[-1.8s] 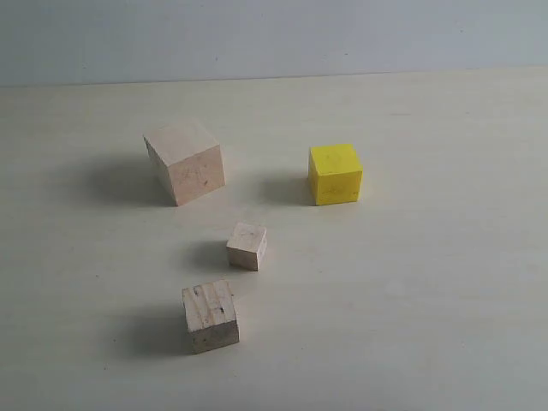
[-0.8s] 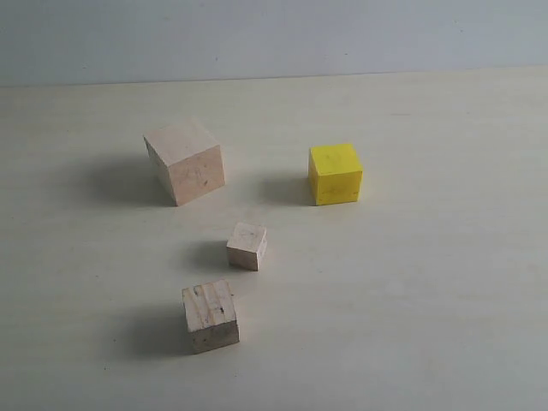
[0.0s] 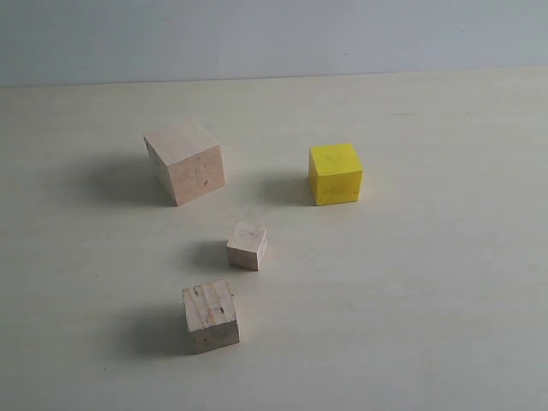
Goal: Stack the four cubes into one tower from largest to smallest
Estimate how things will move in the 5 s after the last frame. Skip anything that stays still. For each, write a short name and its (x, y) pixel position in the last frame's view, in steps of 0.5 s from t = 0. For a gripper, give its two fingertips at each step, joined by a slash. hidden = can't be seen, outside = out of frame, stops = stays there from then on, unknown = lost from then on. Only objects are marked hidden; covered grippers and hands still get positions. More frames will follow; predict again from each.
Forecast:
large wooden cube: (184, 162) (184, 162) (184, 162) (184, 162) (184, 162) (184, 162) (192, 168) (204, 178) (221, 194) stops
robot's left gripper: outside outside (22, 56)/(23, 56) (69, 80)/(83, 81) (74, 100)/(109, 93) (124, 101)/(151, 85) (141, 122)/(166, 110) (187, 150)/(209, 141) (214, 150)/(233, 147) (138, 151)/(160, 146) (124, 207)/(144, 208)
robot's right gripper: outside outside (476, 138)/(476, 138) (472, 95)/(472, 95) (466, 147)/(466, 147) (466, 159)/(466, 159) (467, 173)/(467, 173) (467, 173)/(467, 173) (467, 172)/(467, 173) (468, 185)/(469, 185) (469, 187)/(469, 187)

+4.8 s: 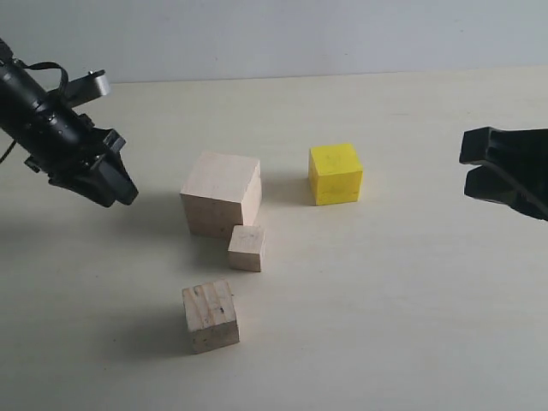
large wooden cube: (221, 194) (227, 194) (233, 193) (239, 192) (242, 191) (243, 190) (245, 188) (248, 188) (250, 188) stops
robot's left gripper: (116, 203)/(137, 201) (161, 206)/(178, 218) (178, 218)/(194, 231) (207, 217)/(226, 227) (211, 216)/(231, 225) (209, 214)/(229, 223) (202, 211)/(222, 221) (216, 209)/(236, 217) (217, 207)/(238, 215) (217, 203)/(238, 211) (217, 208)/(238, 216)

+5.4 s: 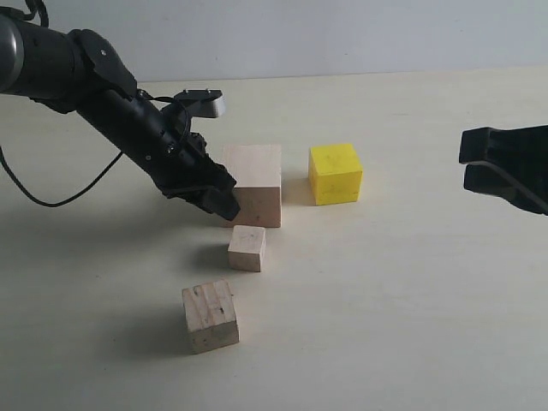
robot's left gripper: (217, 208)/(238, 216) (217, 209)/(238, 217) (218, 211)/(238, 219) (218, 208)/(238, 215) (217, 205)/(237, 213) (216, 204)/(237, 212) (216, 204)/(236, 213) (148, 145)/(167, 157) (87, 11)/(108, 21) outside outside
robot's right gripper: (467, 181)/(468, 181) (467, 181)/(468, 181) (467, 181)/(468, 181) (467, 181)/(468, 181) (467, 181)/(468, 181) (467, 181)/(468, 181) (467, 181)/(468, 181) (466, 176)/(467, 176) (446, 76)/(457, 76) (342, 61)/(415, 63) (309, 113)/(373, 111)

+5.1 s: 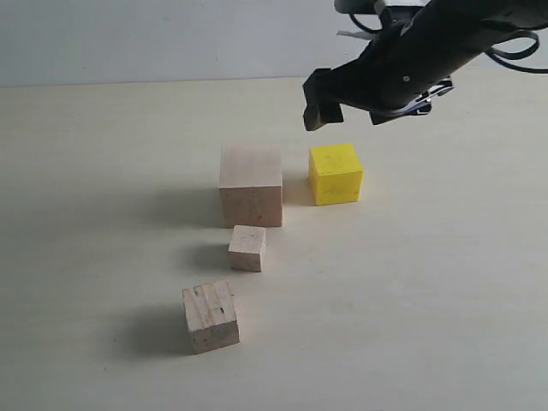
yellow cube: (335, 174) (335, 174) (335, 174) (336, 174) (338, 166) (309, 130) (259, 98) (245, 116) (247, 130) (249, 138) (249, 146)
robot's right gripper: (305, 124)/(367, 120) (301, 134)/(358, 125) (304, 161)/(358, 151) (304, 175)/(357, 167) (319, 164)/(361, 158) (269, 128)/(324, 121) (221, 94)/(285, 94) (216, 113)/(274, 113) (219, 125)/(273, 123) (222, 134)/(274, 132) (221, 140)/(273, 138)

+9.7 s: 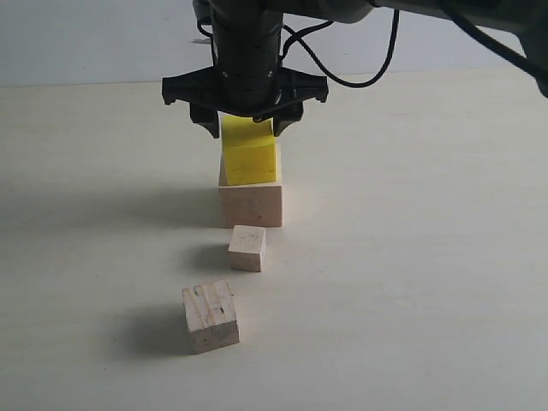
robot's right gripper: (217, 132)/(274, 132) (218, 133)/(274, 131) (218, 129)/(273, 129) (218, 128)/(273, 128) (219, 126)/(274, 125) (219, 122)/(274, 121) (217, 96)/(274, 95) (225, 79)/(262, 75) (80, 218)/(126, 191) (166, 175)/(199, 151) (283, 131)/(283, 131)

